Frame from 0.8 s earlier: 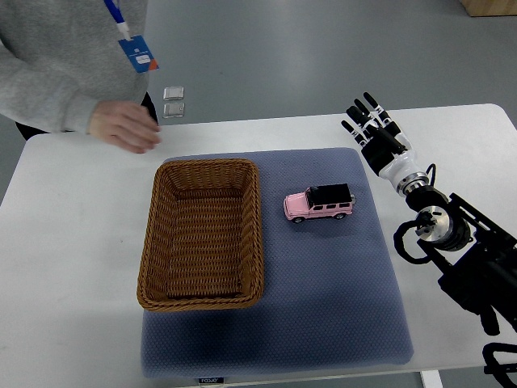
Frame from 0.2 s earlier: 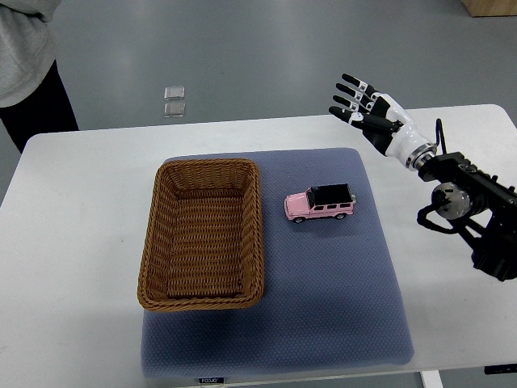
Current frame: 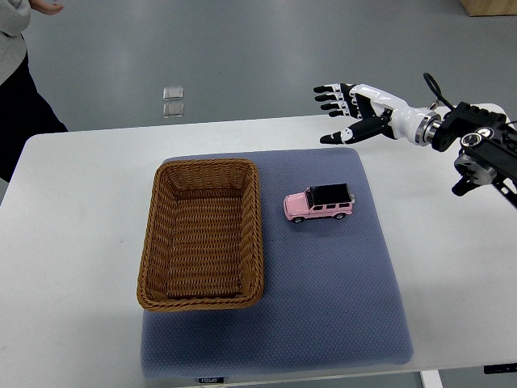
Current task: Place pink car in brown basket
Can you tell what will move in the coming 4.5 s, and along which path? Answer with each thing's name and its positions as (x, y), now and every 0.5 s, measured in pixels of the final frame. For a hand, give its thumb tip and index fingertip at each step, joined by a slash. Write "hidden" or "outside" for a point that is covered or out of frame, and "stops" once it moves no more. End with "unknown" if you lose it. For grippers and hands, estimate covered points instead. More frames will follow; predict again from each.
pink toy car: (319, 203) (319, 203) (319, 203) (323, 198) (327, 170) (305, 151) (275, 163) (248, 186) (221, 209) (217, 209)
right robot hand: (322, 140)/(315, 90) (327, 180)/(309, 135) (333, 220)/(304, 179) (336, 214)/(316, 178) (339, 184)/(328, 146) (319, 167)/(309, 124) (289, 178)/(278, 136) (265, 199)/(250, 161) (242, 220)/(222, 185) (235, 165)/(219, 113)

